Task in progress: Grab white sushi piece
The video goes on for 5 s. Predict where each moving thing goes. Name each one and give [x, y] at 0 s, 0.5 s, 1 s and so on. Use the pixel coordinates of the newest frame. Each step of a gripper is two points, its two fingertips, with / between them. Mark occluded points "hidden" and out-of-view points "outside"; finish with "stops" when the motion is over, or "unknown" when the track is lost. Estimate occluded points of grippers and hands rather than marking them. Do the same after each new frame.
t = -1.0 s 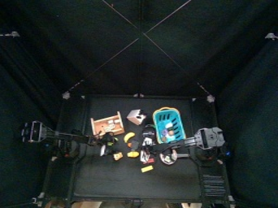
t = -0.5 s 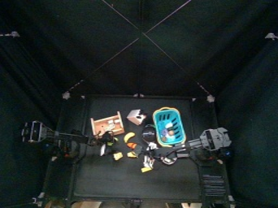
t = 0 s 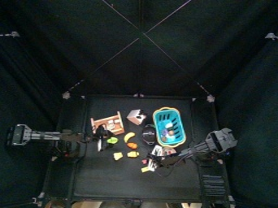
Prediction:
left gripper: [110, 146]/[111, 137] [110, 132]/[107, 124] [111, 128]/[107, 123] [110, 128]/[107, 123] [111, 128]/[108, 124] [112, 128]/[110, 124] [113, 128]/[111, 124] [114, 127]/[112, 124] [115, 125]/[113, 123] stops
right gripper: [155, 162]/[158, 153] [159, 158]/[163, 149] [158, 149]/[163, 140] [159, 140]/[164, 132] stops

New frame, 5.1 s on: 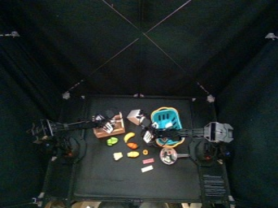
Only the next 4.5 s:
white sushi piece: [169, 125] [169, 125] [168, 124] [161, 122] stops
left gripper: [116, 124]/[114, 122] [116, 124]/[114, 122] [116, 124]/[114, 122] [113, 125]/[111, 122] [110, 126]/[108, 124] [109, 126]/[107, 124] [110, 127]/[106, 122] [111, 129]/[105, 121] stops

